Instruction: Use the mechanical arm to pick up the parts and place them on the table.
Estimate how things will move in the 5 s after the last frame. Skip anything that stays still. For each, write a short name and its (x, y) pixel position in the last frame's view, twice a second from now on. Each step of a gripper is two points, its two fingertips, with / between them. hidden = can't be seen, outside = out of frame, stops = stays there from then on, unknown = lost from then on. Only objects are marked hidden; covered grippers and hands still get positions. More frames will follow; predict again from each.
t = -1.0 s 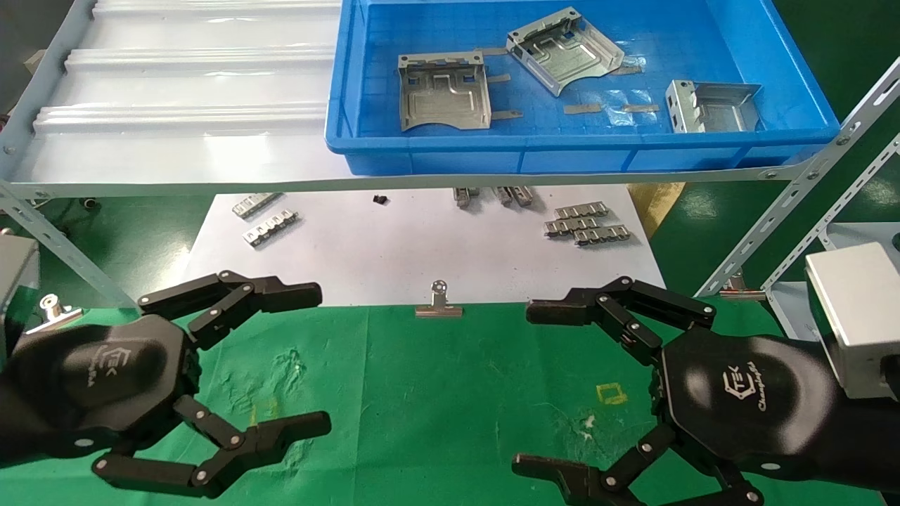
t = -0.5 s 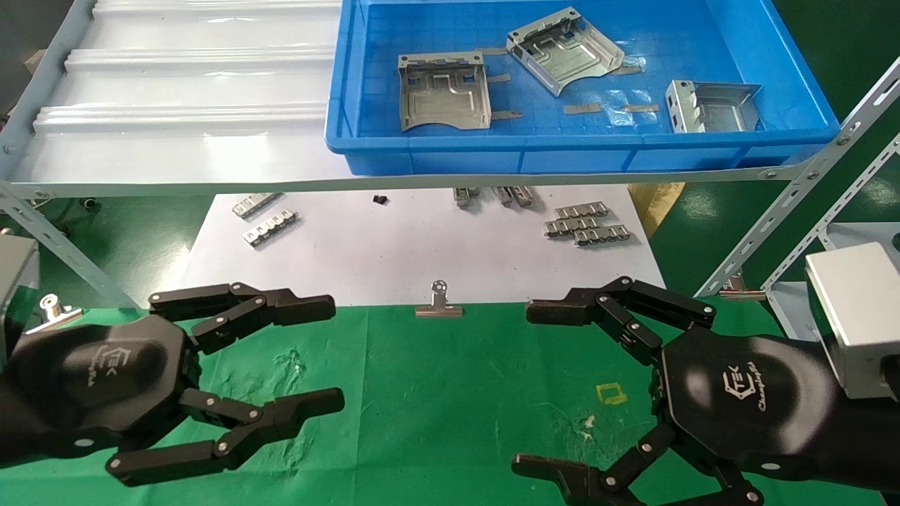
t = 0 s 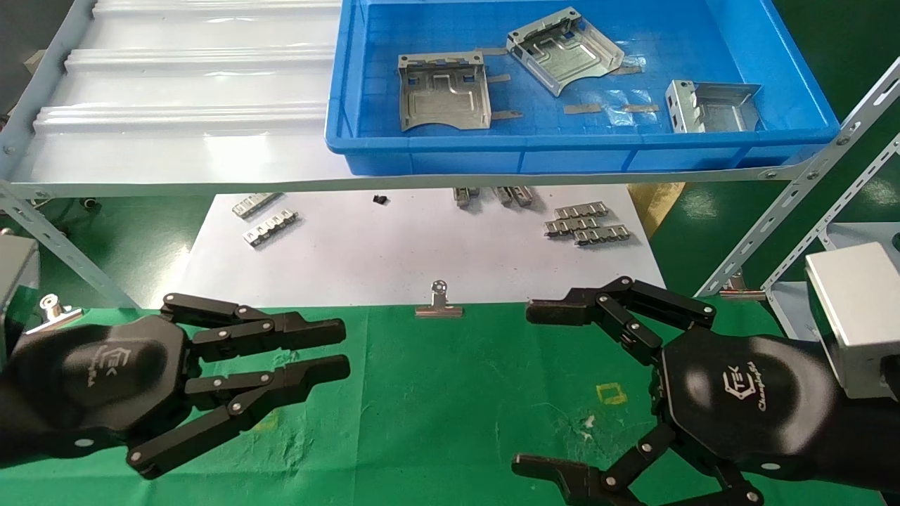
grey stamped metal bracket: (564, 51) (564, 51) (564, 51) (564, 51) (563, 50) (561, 49) (550, 28) (538, 7) (562, 135) (598, 315) (615, 381)
robot's left gripper: (351, 389)/(351, 345) (353, 371)/(353, 361) (353, 369)/(353, 363) (353, 371)/(353, 361) (351, 388)/(351, 346) (339, 421)/(340, 321) (327, 439)/(331, 310) stops
robot's right gripper: (531, 458)/(535, 335) (521, 150)/(561, 88) (511, 81)/(556, 43) (517, 85)/(558, 57) (511, 85)/(537, 67) (512, 79)/(521, 72) (500, 15)/(502, 13) (508, 49)/(509, 46) (557, 222)/(557, 218) (605, 396)/(604, 392) (622, 440)/(621, 437)

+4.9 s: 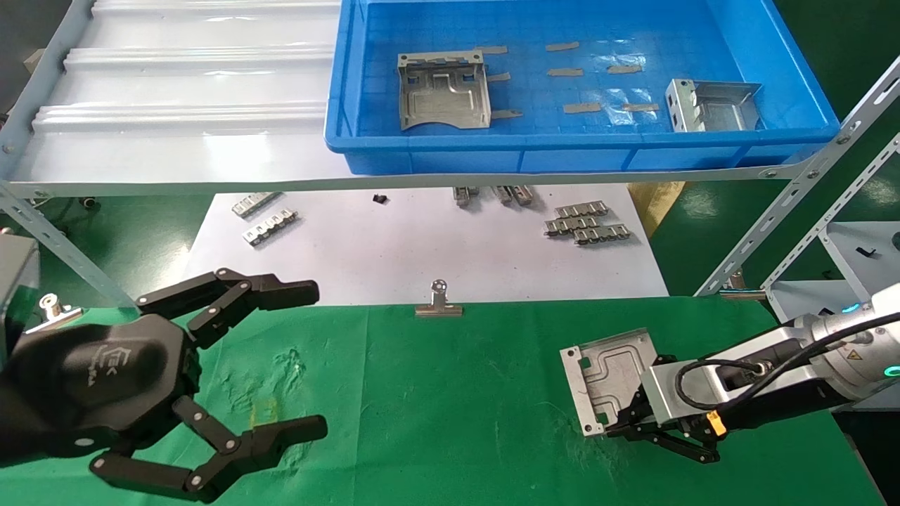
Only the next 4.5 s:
robot's right gripper: (621, 439)/(620, 435) (622, 443)/(621, 440) (622, 440)/(620, 434) (601, 397)/(594, 375) (599, 403)/(586, 352) (558, 416)/(549, 347) (524, 420)/(523, 340) (515, 429)/(519, 336) (527, 470)/(530, 349) (534, 497)/(535, 359)

